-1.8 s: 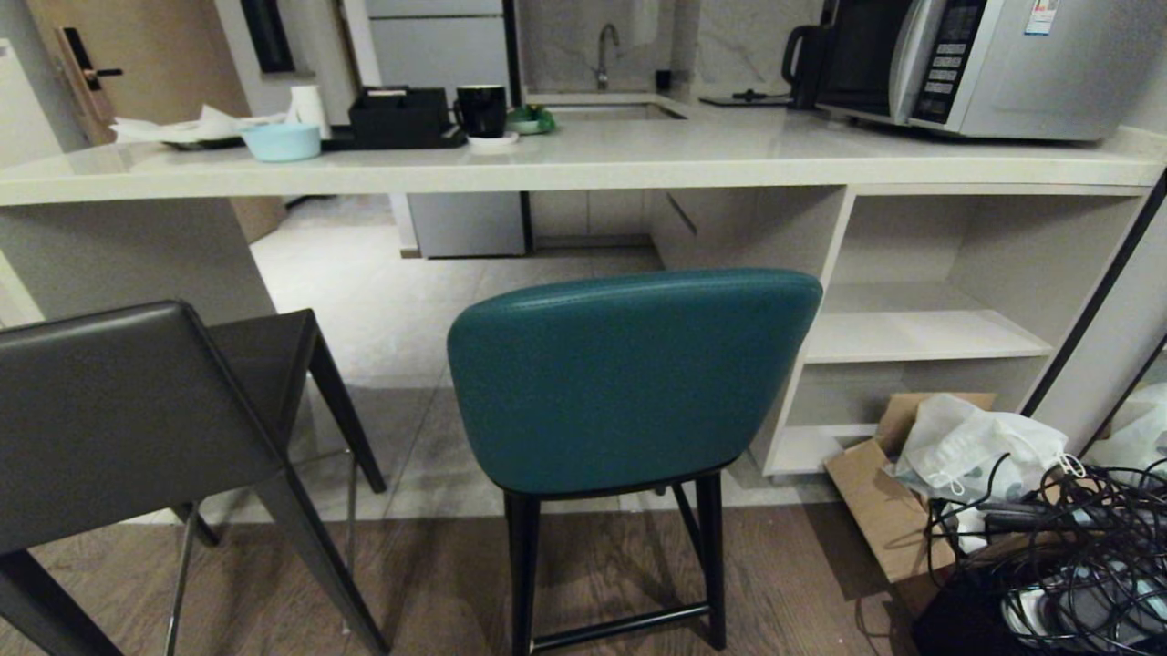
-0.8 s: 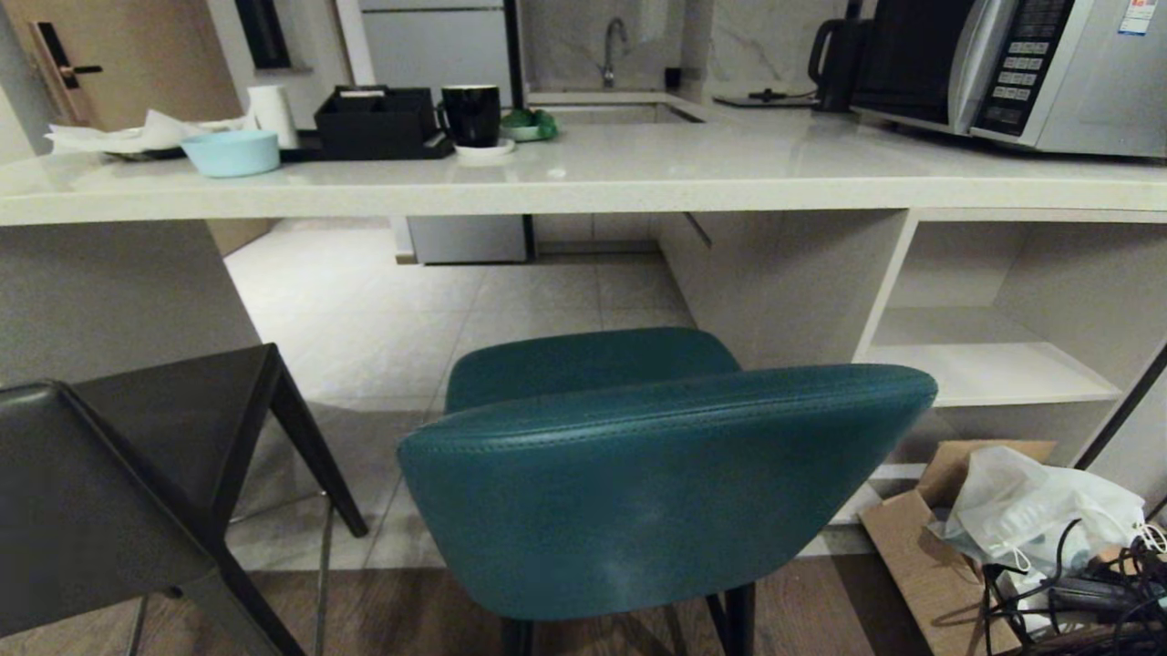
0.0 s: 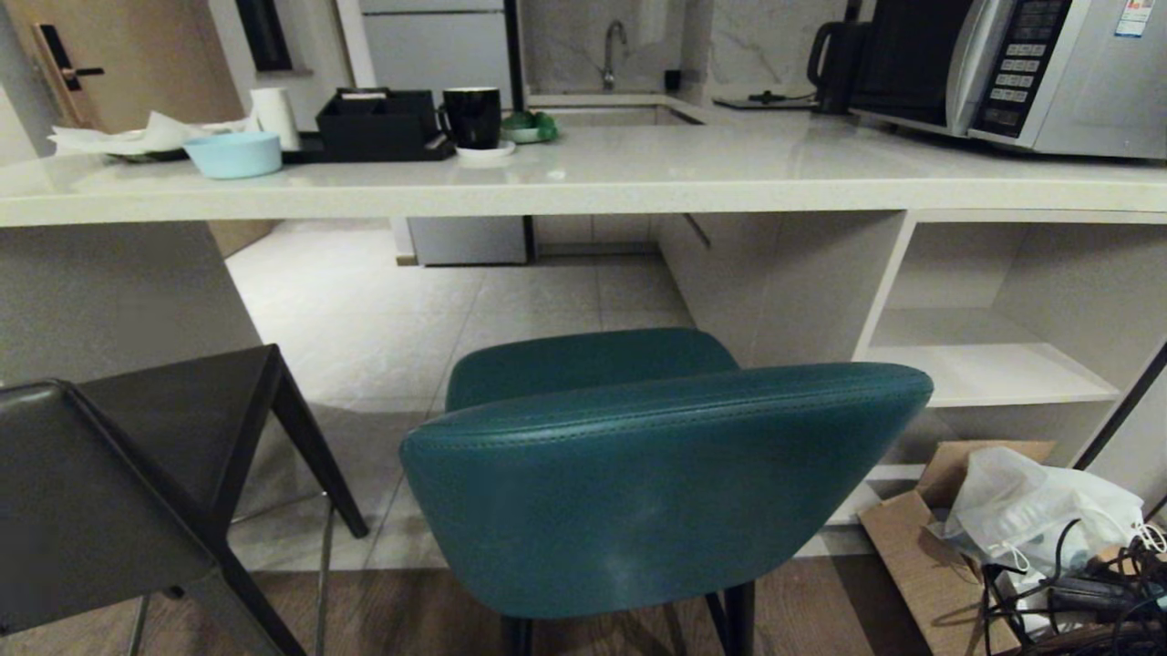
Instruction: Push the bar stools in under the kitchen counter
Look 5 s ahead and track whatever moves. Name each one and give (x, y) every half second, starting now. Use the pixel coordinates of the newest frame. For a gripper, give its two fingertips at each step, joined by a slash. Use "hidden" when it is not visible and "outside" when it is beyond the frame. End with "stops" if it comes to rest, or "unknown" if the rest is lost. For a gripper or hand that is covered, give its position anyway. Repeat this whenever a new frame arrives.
teal bar stool: (653, 488) (653, 488) (654, 488) (663, 482) (657, 472) (655, 463) (651, 461) (645, 459) (636, 455) (627, 451) (618, 448)
left gripper: outside (224, 467)/(230, 478) (416, 448)/(419, 459) (468, 442)/(471, 455) (483, 428)/(485, 441) (496, 417)/(498, 430) (494, 425)/(496, 438) (489, 433)/(490, 446) stops
right gripper: outside (993, 452)/(989, 461) (885, 361)/(882, 370) (863, 373)/(861, 383) (843, 385)/(841, 396) (831, 390)/(829, 401) (863, 375)/(860, 385) (887, 367)/(883, 377) (862, 382)/(858, 391) (836, 396)/(833, 405) (817, 402)/(813, 411)

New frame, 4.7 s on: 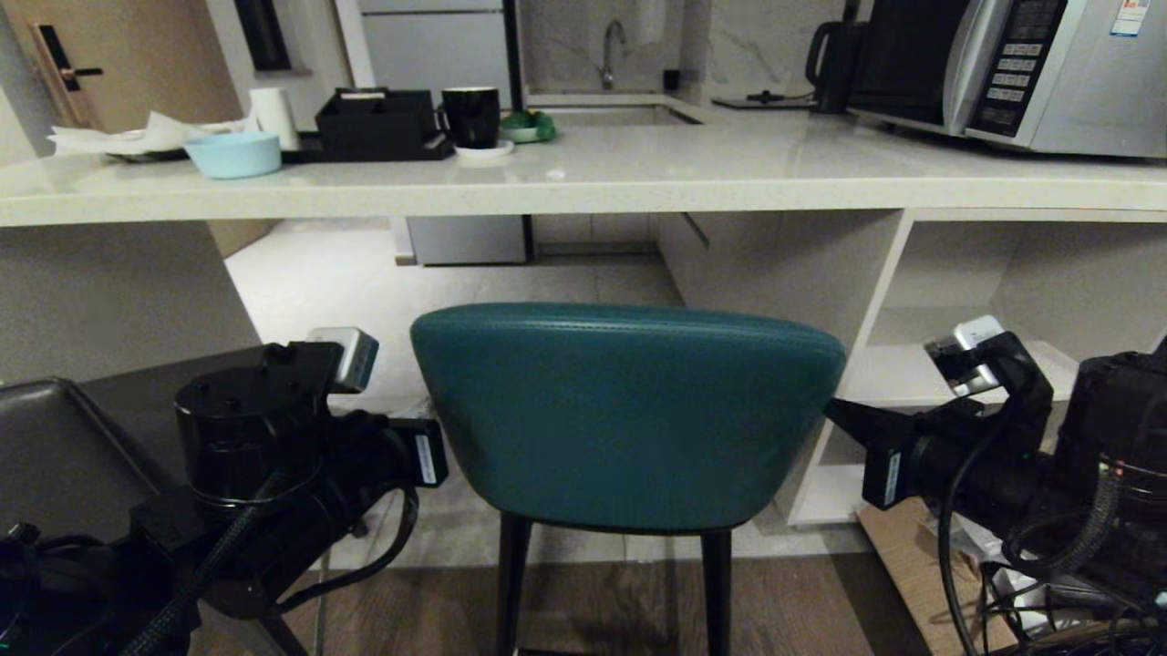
teal bar stool: (624, 450) (615, 447) (606, 445) (597, 441) stops
dark grey bar stool: (142, 492) (142, 493) (142, 495) (136, 502) (118, 521) (108, 533) stops
left gripper: (489, 428)/(490, 441) (483, 429)/(485, 440) (476, 430)/(480, 440) (472, 431)/(476, 440) (472, 434)/(476, 444) (463, 436)/(467, 445) (405, 435)/(411, 446) (239, 415)/(246, 426) outside outside outside
right gripper: (828, 401)/(824, 410) (811, 402)/(808, 411) (795, 404)/(791, 413) (779, 406)/(775, 416) (770, 412)/(767, 421) (792, 413)/(788, 422) (874, 416)/(870, 427) (1070, 405)/(1065, 415) outside outside outside

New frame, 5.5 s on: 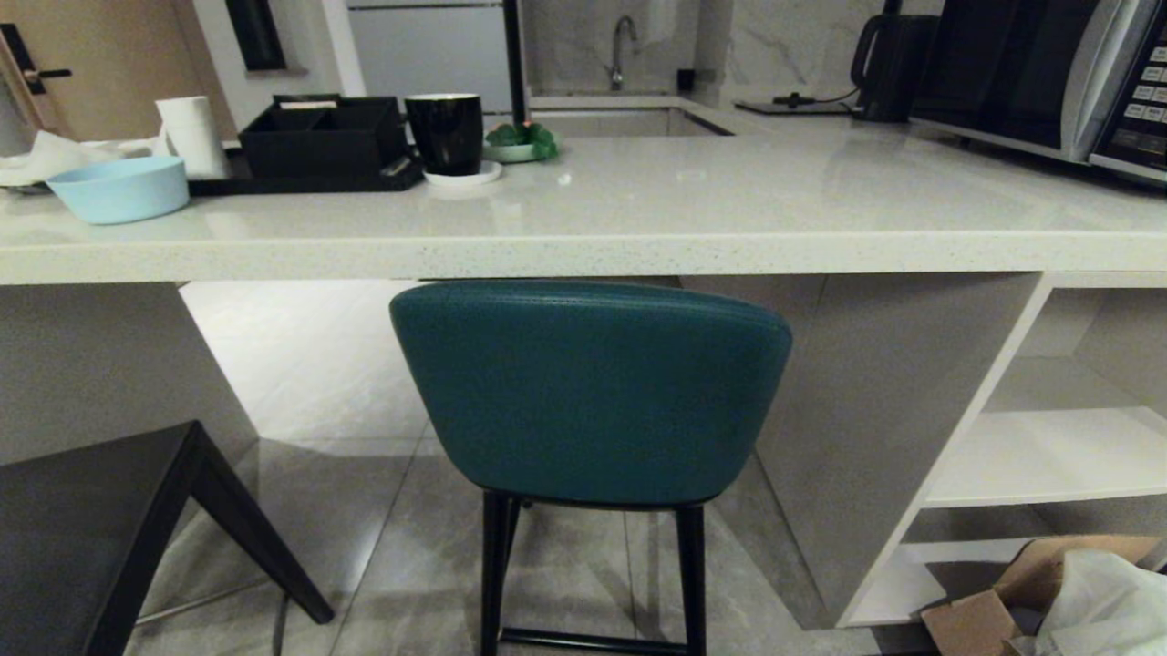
teal bar stool: (591, 434) (587, 393) (583, 357) (584, 343) (612, 342) (663, 341) (713, 339) (728, 330) (718, 316) (735, 310) (777, 310)
dark grey bar stool: (106, 536) (123, 515) (142, 491) (152, 481) (168, 484) (195, 490) (222, 495) (238, 486) (245, 467) (271, 460) (328, 462)

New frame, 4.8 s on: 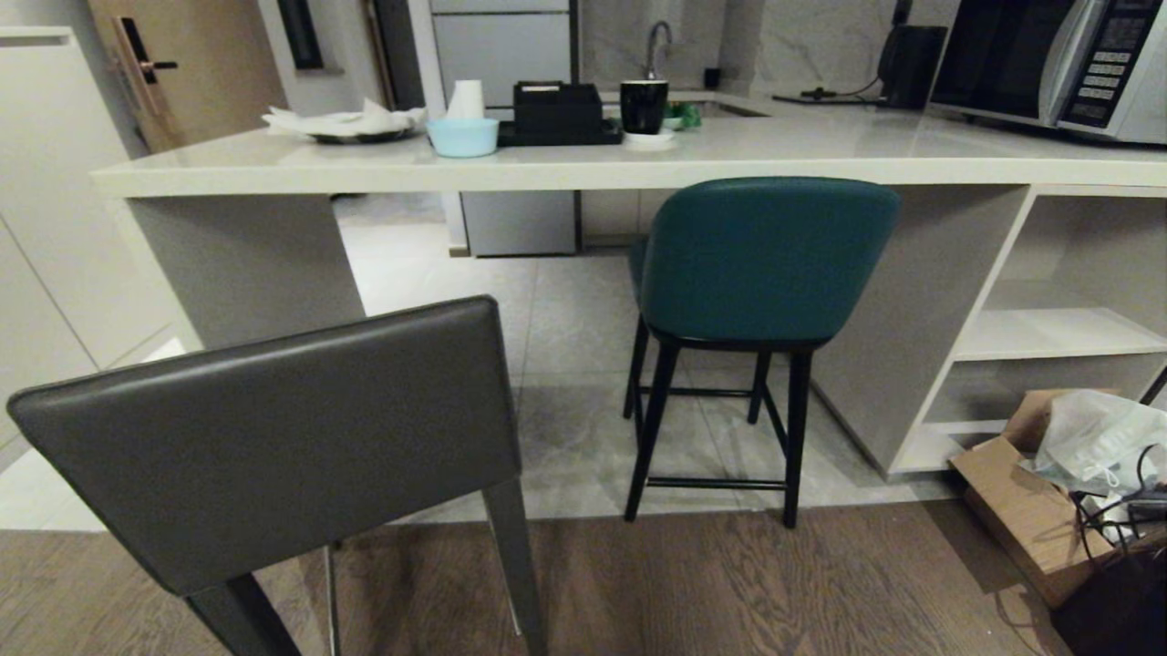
teal bar stool: (755, 310) (809, 310) (852, 310) (869, 310) stops
dark grey bar stool: (294, 461) (381, 463) (485, 463) (517, 462) (520, 461) (520, 461) (520, 461) (520, 461) (516, 456) (512, 450) (514, 445)
left gripper: outside outside outside outside outside (128, 424)/(135, 433) (234, 438)/(239, 448) (339, 453)/(343, 463) (387, 440)/(390, 451) (406, 413)/(410, 424) (420, 389)/(424, 400)
right gripper: outside outside outside outside outside (972, 333)/(967, 344) (846, 328)/(842, 338) (720, 323)/(718, 332) (674, 326)/(673, 335) (669, 334)/(667, 343) (669, 339)/(667, 348)

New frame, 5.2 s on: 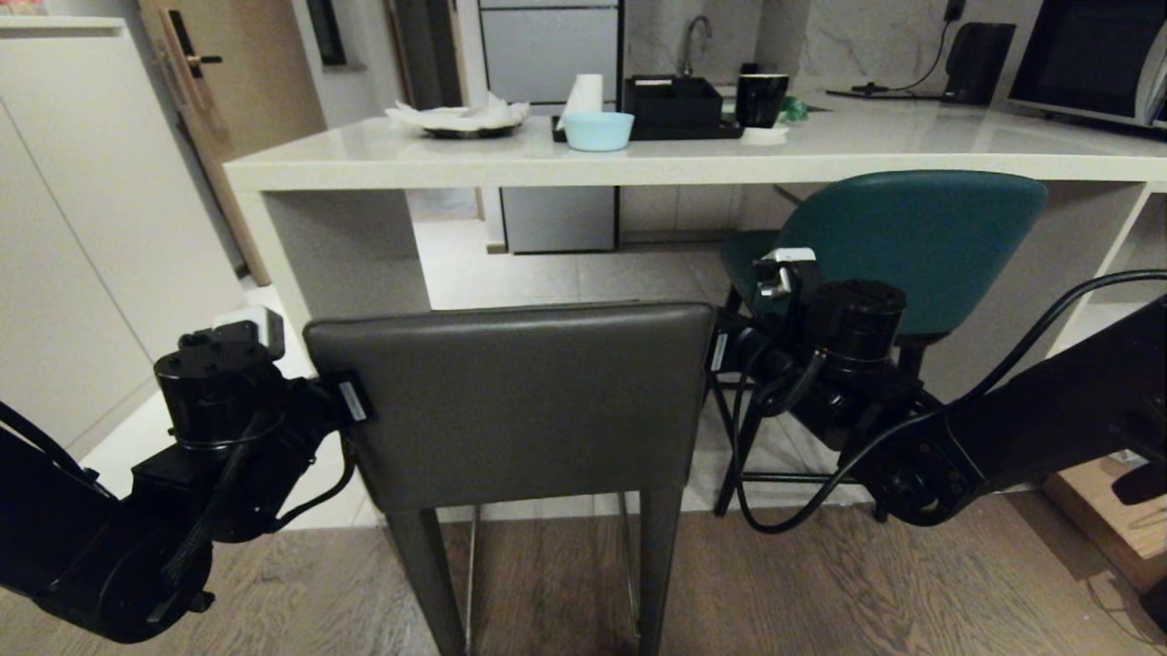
teal bar stool: (870, 306) (870, 306) (870, 306) (870, 306) (870, 306) (892, 323) (921, 346) (951, 369) (969, 406) (975, 423) (975, 423)
left gripper: (425, 379)/(429, 390) (391, 406)/(396, 417) (358, 434)/(363, 443) (343, 445)/(349, 454) (366, 425)/(371, 434) (375, 421)/(380, 431) (378, 425)/(383, 434) (382, 428)/(386, 437) (382, 433)/(385, 442) (367, 442)/(370, 451) (287, 438)/(292, 447)
right gripper: (669, 341)/(667, 350) (716, 362)/(714, 371) (764, 383)/(760, 392) (773, 403)/(770, 412) (707, 418)/(705, 428) (683, 424)/(681, 433) (674, 425)/(672, 434) (665, 426)/(664, 435) (665, 428)/(663, 437) (674, 429)/(672, 438) (754, 428)/(751, 438)

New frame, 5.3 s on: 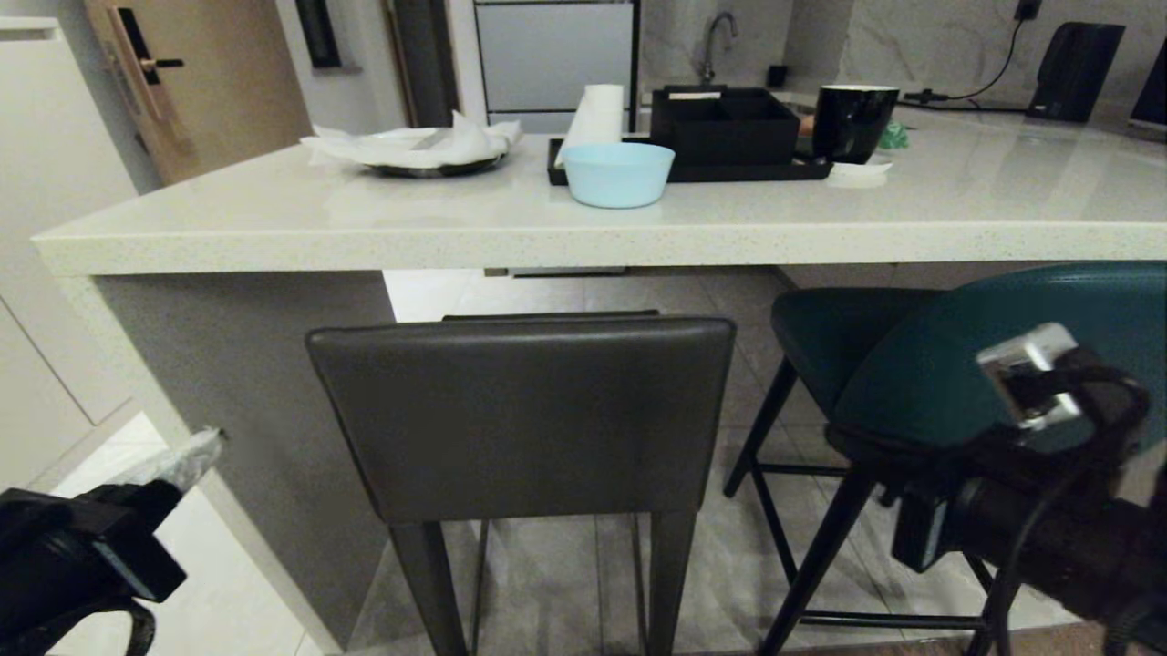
teal bar stool: (975, 423) (975, 423) (975, 423) (971, 415) (958, 391) (945, 367) (921, 345) (891, 324) (881, 317) stops
dark grey bar stool: (525, 454) (525, 454) (525, 454) (527, 447) (531, 426) (535, 404) (537, 381) (539, 358) stops

